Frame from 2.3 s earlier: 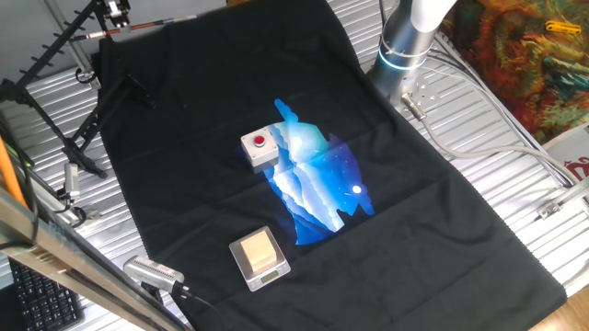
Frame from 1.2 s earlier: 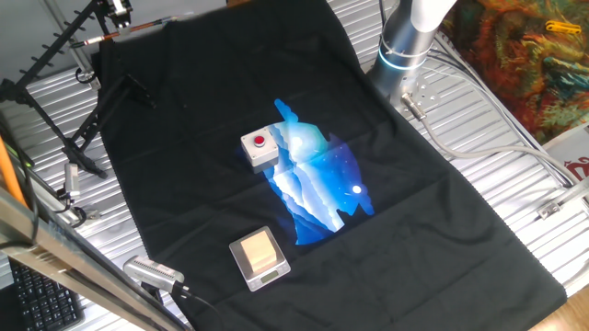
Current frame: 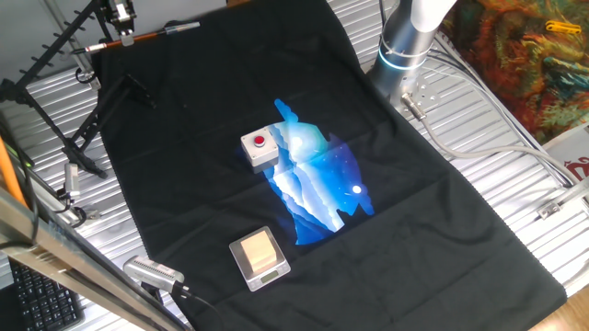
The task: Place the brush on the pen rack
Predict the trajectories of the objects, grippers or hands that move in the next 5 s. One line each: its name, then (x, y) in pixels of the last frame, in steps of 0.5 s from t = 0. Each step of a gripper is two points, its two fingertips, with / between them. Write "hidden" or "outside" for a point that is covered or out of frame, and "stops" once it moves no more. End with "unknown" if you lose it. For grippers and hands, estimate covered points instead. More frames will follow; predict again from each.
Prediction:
gripper: (129, 43)/(128, 41) (124, 43)/(123, 41) (126, 43)/(125, 41) (126, 43)/(126, 41) (128, 43)/(127, 41) (123, 39)/(123, 38) (129, 37)/(128, 35) (122, 29)/(122, 27) (123, 31)/(123, 29) (118, 36)/(118, 34) (114, 38)/(114, 36)

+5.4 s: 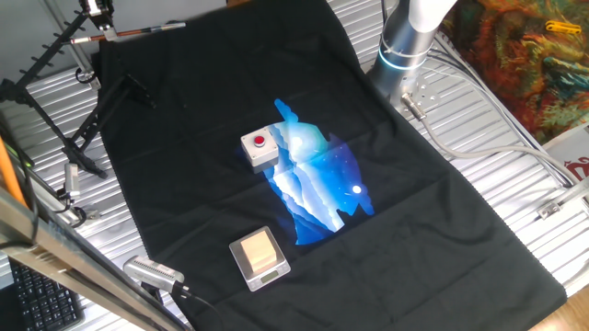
brown calligraphy brush: (127, 32) (130, 34) (131, 35) (132, 35) (134, 36) (136, 38) stops
gripper: (112, 39)/(112, 37) (117, 39)/(116, 38) (118, 40)/(118, 39) (122, 40)/(122, 39) (125, 41)/(125, 39) (127, 42)/(127, 40) stops

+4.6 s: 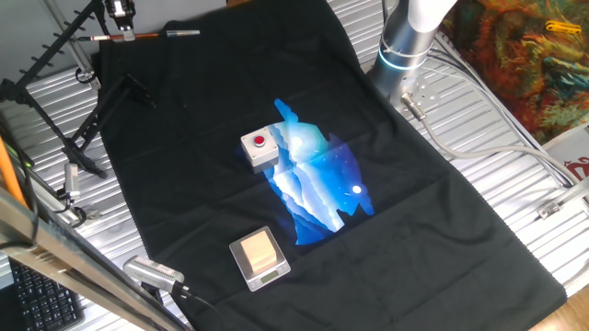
brown calligraphy brush: (138, 36) (139, 36) (140, 34) (138, 30) (137, 29) (135, 29) (133, 29) (133, 29) (132, 29) (98, 70) (91, 84)
gripper: (130, 39)/(130, 38) (131, 40)/(130, 39) (130, 39)/(130, 37) (129, 36)/(129, 34) (128, 34)/(128, 32) (127, 34)/(126, 32) (125, 34)/(124, 33) (122, 34)/(122, 33) (123, 34)/(123, 32) (123, 33)/(122, 31) (123, 32)/(121, 27)

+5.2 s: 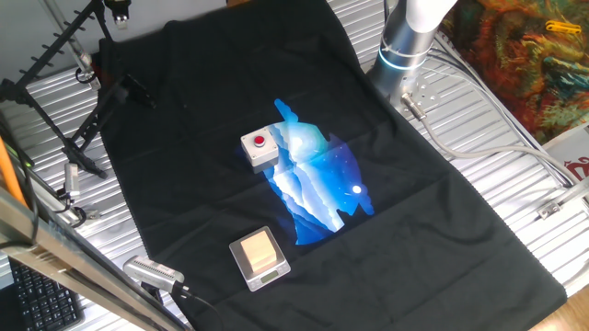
brown calligraphy brush: (102, 75) (101, 77) (99, 79) (98, 81) (97, 83) (95, 85) (95, 85) (97, 82) (90, 91) (93, 87) (96, 83)
gripper: (123, 31)/(121, 27) (123, 32)/(121, 27) (125, 36)/(123, 27) (128, 46)/(127, 36) (126, 46)/(125, 36) (128, 46)/(126, 36) (127, 46)/(126, 36) (118, 66)/(116, 60) (116, 82)/(113, 76) (131, 87)/(128, 82) (140, 109)/(138, 103)

